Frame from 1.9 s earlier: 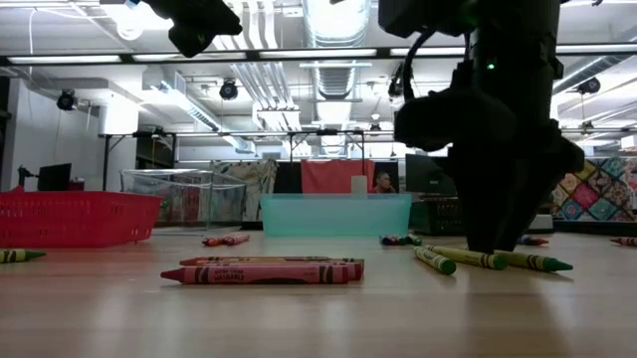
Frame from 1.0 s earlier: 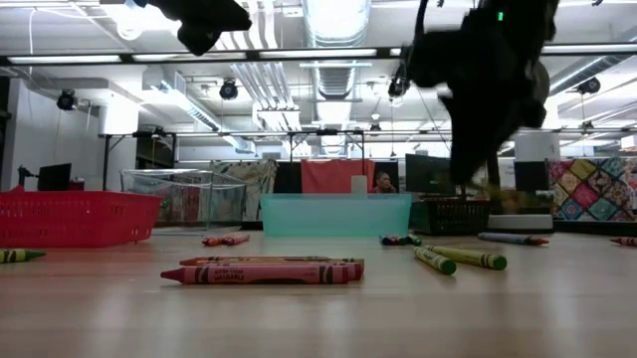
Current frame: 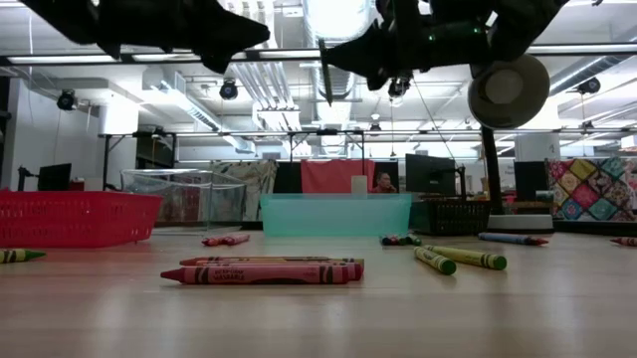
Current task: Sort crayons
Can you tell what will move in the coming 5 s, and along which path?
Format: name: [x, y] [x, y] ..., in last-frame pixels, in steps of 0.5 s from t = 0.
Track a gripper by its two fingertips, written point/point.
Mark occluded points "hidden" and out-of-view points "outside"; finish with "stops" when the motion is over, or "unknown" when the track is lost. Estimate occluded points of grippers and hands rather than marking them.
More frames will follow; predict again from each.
green crayon: [325, 73] [317, 46] [306, 65] [305, 63] [304, 61] [270, 76] [217, 131] [198, 176] [196, 201] [195, 227] [195, 227]
robot's left gripper: [267, 34]/[266, 31] [276, 28]/[272, 16] [305, 30]/[301, 17] [313, 34]/[310, 26] [311, 30]/[311, 30] [285, 43]/[285, 43] [224, 124]/[224, 124] [213, 173]/[213, 173] [215, 174]/[215, 175] [211, 175]/[211, 177] [233, 139]/[234, 138]
robot's right gripper: [321, 59]/[321, 59] [314, 30]/[314, 31] [303, 48]/[303, 49] [303, 49]/[303, 49] [303, 48]/[303, 50] [317, 52]/[318, 58] [318, 63]/[320, 68] [320, 68]/[321, 74] [320, 69]/[322, 75] [321, 72]/[323, 78] [325, 81]/[327, 88]

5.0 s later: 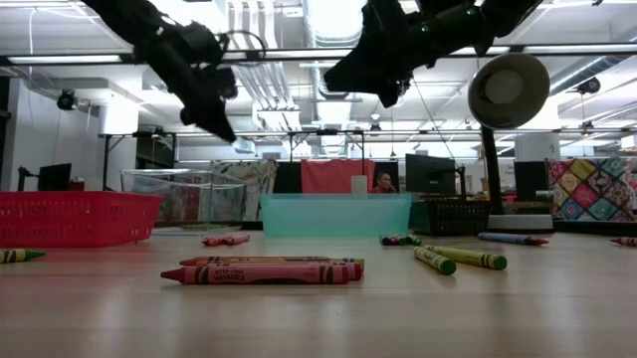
green crayon: [465, 257] [465, 257] [465, 257] [465, 257] [465, 257] [465, 257] [465, 257] [465, 257] [470, 257] [412, 197] [337, 122]
green crayon: [434, 260] [434, 260] [434, 260] [434, 260] [434, 260] [434, 260] [434, 260] [434, 260] [434, 260] [444, 260] [455, 260]
robot's left gripper: [233, 139]/[234, 138] [249, 83]/[249, 81] [253, 62]/[253, 59] [253, 61]/[253, 58] [253, 61]/[253, 58] [254, 62]/[253, 58] [254, 61]/[253, 58] [254, 58]/[254, 55] [254, 58]/[254, 55] [254, 58]/[254, 55] [252, 42]/[250, 36]
robot's right gripper: [325, 81]/[327, 88] [340, 93]/[343, 100] [398, 108]/[403, 115] [491, 133]/[497, 136] [522, 126]/[529, 131] [486, 176]/[495, 180] [457, 204]/[471, 209] [455, 231]/[473, 233] [472, 279]/[484, 277] [473, 264]/[474, 264] [354, 139]/[355, 139]

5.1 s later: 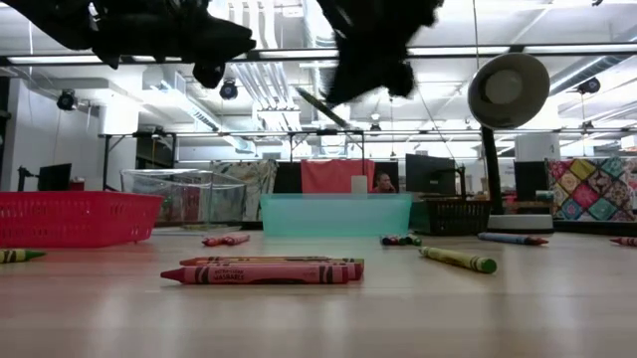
green crayon: [322, 107] [240, 20] [249, 28] [251, 30] [252, 31] [249, 46] [226, 109] [202, 173] [200, 198] [196, 222] [195, 227]
robot's left gripper: [254, 42]/[251, 35] [248, 15]/outside [253, 15]/outside [260, 15]/[249, 5] [255, 6]/[254, 5] [264, 30]/[264, 29] [227, 127]/[227, 127] [210, 179]/[210, 179] [209, 201]/[209, 201] [209, 204]/[209, 204] [208, 196]/[208, 197]
robot's right gripper: [322, 112]/[322, 112] [243, 7]/[243, 8] [250, 29]/[250, 29] [249, 35]/[249, 35] [249, 29]/[251, 33] [279, 31]/[284, 40] [285, 44]/[291, 51] [291, 55]/[296, 61] stops

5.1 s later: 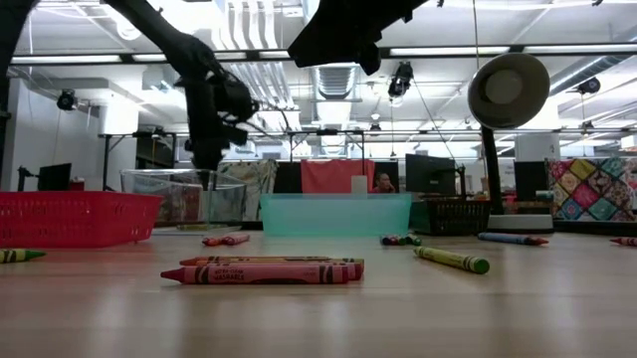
robot's left gripper: [208, 187]/[209, 188] [239, 119]/[241, 117] [249, 57]/[249, 51] [253, 40]/[251, 33] [261, 19]/[257, 12] [259, 67]/[255, 62] [255, 133]/[250, 130] [253, 184]/[234, 178] [223, 233]/[198, 232] [222, 255]/[198, 257] [221, 256]/[203, 257]
robot's right gripper: [291, 57]/[297, 64] [303, 75]/[308, 80] [340, 110]/[344, 116] [376, 112]/[378, 119] [478, 115]/[476, 123] [548, 92]/[539, 101] [502, 78]/[491, 88] [490, 125]/[480, 133] [485, 124]/[476, 131] [476, 125]/[468, 132] [476, 125]/[468, 132]

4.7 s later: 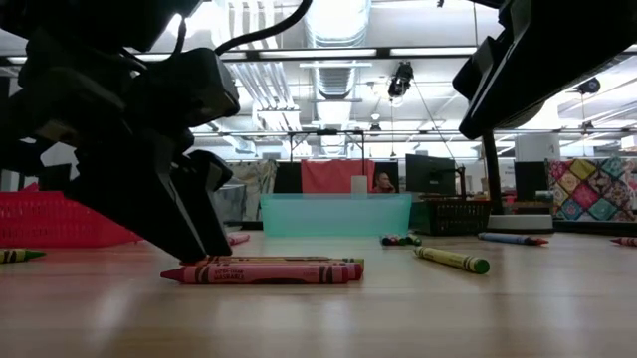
red-orange crayon: [255, 263] [257, 262] [272, 257] [283, 254] [286, 254] [286, 254] [286, 254] [287, 223] [289, 140] [327, 153] [326, 168]
robot's left gripper: [222, 255]/[199, 257] [218, 256]/[206, 257] [225, 251]/[224, 251] [242, 243]/[242, 243] [246, 228]/[246, 228] [234, 142]/[234, 142] [218, 21]/[218, 21] outside [209, 46]/[209, 46] [221, 69]/[221, 69] [226, 59]/[226, 59]
robot's right gripper: [476, 125]/[468, 132] [475, 126]/[466, 132] [451, 127]/[445, 132] [360, 141]/[359, 143] [327, 191]/[330, 193] [271, 240]/[279, 235] [275, 261]/[278, 259] [275, 215]/[276, 215] [285, 139]/[285, 139] [321, 153]/[321, 152] [313, 166]/[313, 166]

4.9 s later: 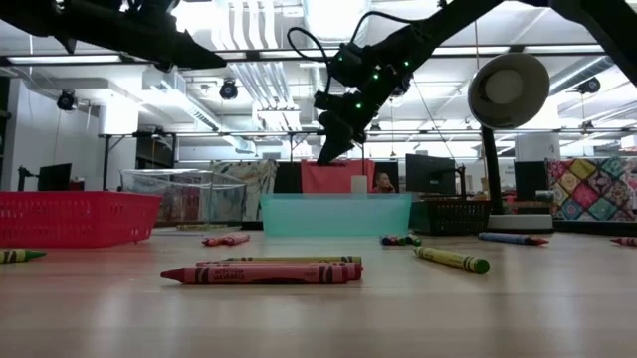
red-orange crayon: [327, 164] [322, 184] [317, 202] [317, 216] [317, 229] hidden hidden hidden hidden hidden hidden
robot's right gripper: [319, 163]/[319, 163] [306, 188]/[307, 188] [310, 206]/[310, 206] [309, 205]/[310, 205] [310, 206]/[311, 205] [307, 182]/[312, 182] [323, 118]/[327, 122] [375, 115]/[378, 119] [460, 120]/[463, 124] [591, 165]/[595, 164] [633, 198]/outside

